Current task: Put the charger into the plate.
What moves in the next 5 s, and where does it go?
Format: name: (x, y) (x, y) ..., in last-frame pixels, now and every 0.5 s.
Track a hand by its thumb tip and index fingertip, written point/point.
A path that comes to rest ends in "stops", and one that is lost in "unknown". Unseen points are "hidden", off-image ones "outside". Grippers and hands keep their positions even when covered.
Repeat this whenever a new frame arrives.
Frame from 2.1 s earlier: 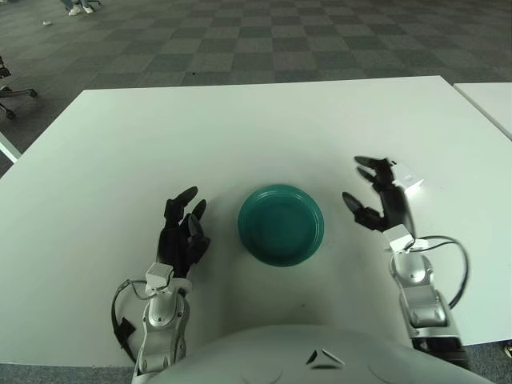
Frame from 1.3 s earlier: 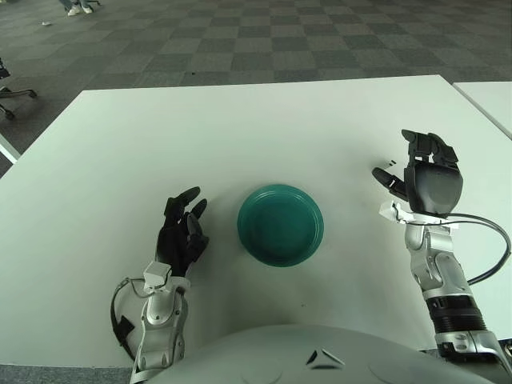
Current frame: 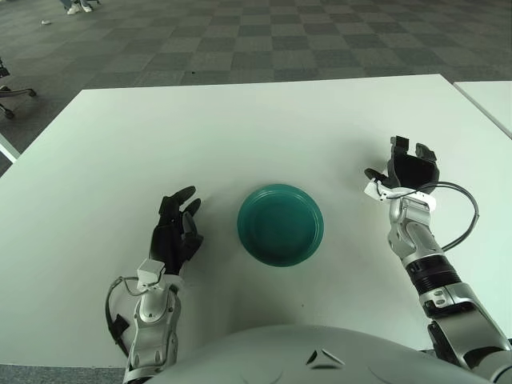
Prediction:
white charger: (402, 178) (402, 178) (402, 178) (405, 177) (410, 175) (413, 174) (412, 173) (403, 173) (398, 177) (395, 149) (341, 144)
left robot hand: (186, 213)/(194, 187) (186, 213)/(194, 187) (186, 211)/(194, 186) (184, 211)/(192, 186) (182, 210)/(191, 185) (182, 209)/(190, 184) (182, 208)/(190, 183) (184, 205)/(192, 182) (184, 202)/(192, 179) (185, 202)/(194, 180) (192, 203)/(200, 181)
right robot hand: (366, 170)/(394, 144) (365, 179)/(394, 155) (374, 183)/(407, 162) (383, 183)/(418, 162) (389, 181)/(424, 162) (391, 178)/(425, 160) (390, 176)/(422, 158) (382, 178)/(406, 156) (378, 186)/(399, 162) (372, 162)/(398, 130) (327, 162)/(342, 125)

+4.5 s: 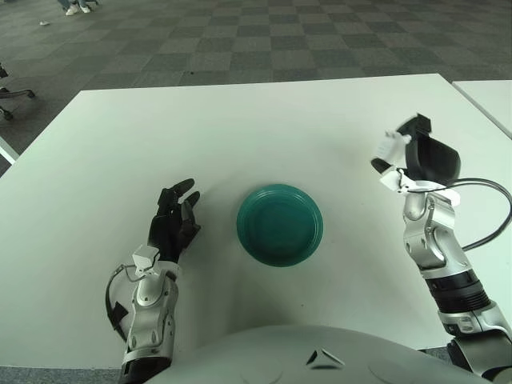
white charger: (395, 149) (341, 144) (305, 172) (286, 197) (287, 212) (285, 221) stops
left robot hand: (185, 202)/(194, 180) (192, 203)/(200, 181) (199, 206)/(207, 182) (208, 206)/(215, 182) (209, 206)/(215, 182) (211, 205)/(218, 182) (210, 204)/(214, 180) (210, 202)/(211, 179) (210, 204)/(210, 178) (211, 206)/(209, 178) (208, 208)/(209, 180)
right robot hand: (372, 162)/(398, 130) (327, 162)/(342, 125) (296, 194)/(298, 152) (282, 219)/(278, 178) (282, 234)/(278, 194) (285, 242)/(274, 202) (284, 237)/(269, 189) (282, 233)/(263, 176) (292, 215)/(282, 159) (302, 197)/(300, 142) (345, 185)/(337, 156)

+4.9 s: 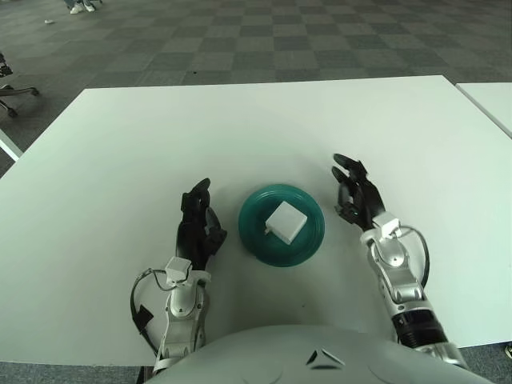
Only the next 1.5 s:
right robot hand: (342, 184)/(334, 155) (354, 187)/(346, 160) (358, 189)/(351, 160) (359, 190)/(353, 159)

